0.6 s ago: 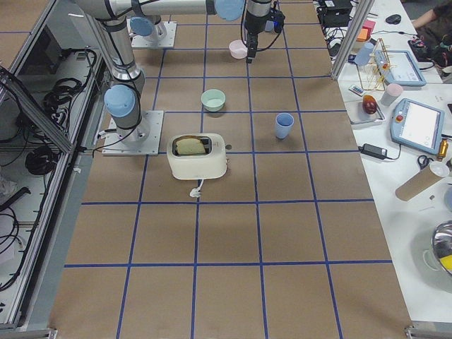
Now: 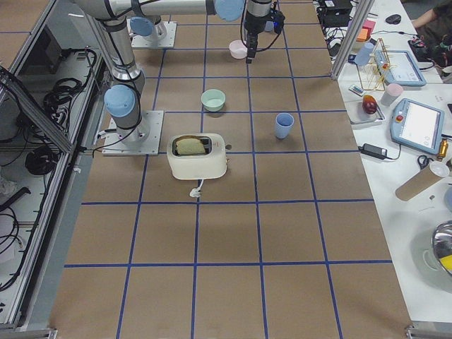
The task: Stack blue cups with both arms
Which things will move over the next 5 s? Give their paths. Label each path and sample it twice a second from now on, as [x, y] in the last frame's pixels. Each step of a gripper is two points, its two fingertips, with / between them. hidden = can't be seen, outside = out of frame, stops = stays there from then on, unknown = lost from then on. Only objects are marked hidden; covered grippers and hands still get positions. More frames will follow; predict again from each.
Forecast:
blue cup: [268, 23] [268, 23] [268, 23] [268, 23] [268, 23] [268, 23] hidden hidden hidden [284, 69] [284, 69]
robot's left gripper: outside outside outside outside/[268, 8] [270, 10]/[272, 18] [270, 17]/[271, 22] [274, 18]/[274, 19] [287, 33]/[287, 34] [288, 59]/[288, 59] [285, 64]/[285, 64] [284, 61]/[285, 66]
robot's right gripper: [248, 48]/[248, 63] [248, 48]/[248, 63] [248, 48]/[248, 62] [250, 45]/[250, 60] [249, 45]/[249, 60] [254, 45]/[254, 60] [276, 75]/[276, 90] [290, 102]/[292, 118] [288, 113]/[290, 129] [286, 119]/[288, 135] [284, 126]/[284, 138]

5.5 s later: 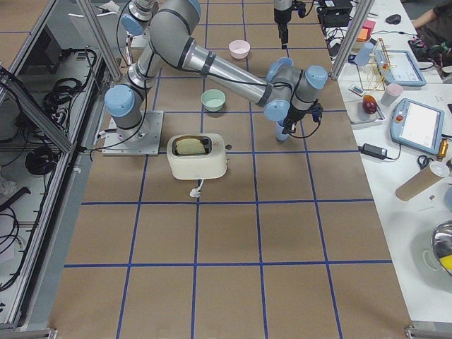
blue cup: [283, 127] [286, 99] [289, 70] [288, 58] [287, 52] [286, 56] [285, 61] stops
robot's left gripper: [281, 38]/[284, 48] outside/[265, 7] outside outside stops
robot's right gripper: [284, 132]/[284, 133] [288, 120]/[288, 121] [288, 79]/[288, 80] [282, 56]/[282, 57] [283, 53]/[283, 54] [283, 54]/[283, 55] [283, 57]/[283, 58] [286, 54]/[282, 61] [279, 49]/[274, 61] [262, 57]/[259, 69] [244, 55]/[242, 67]

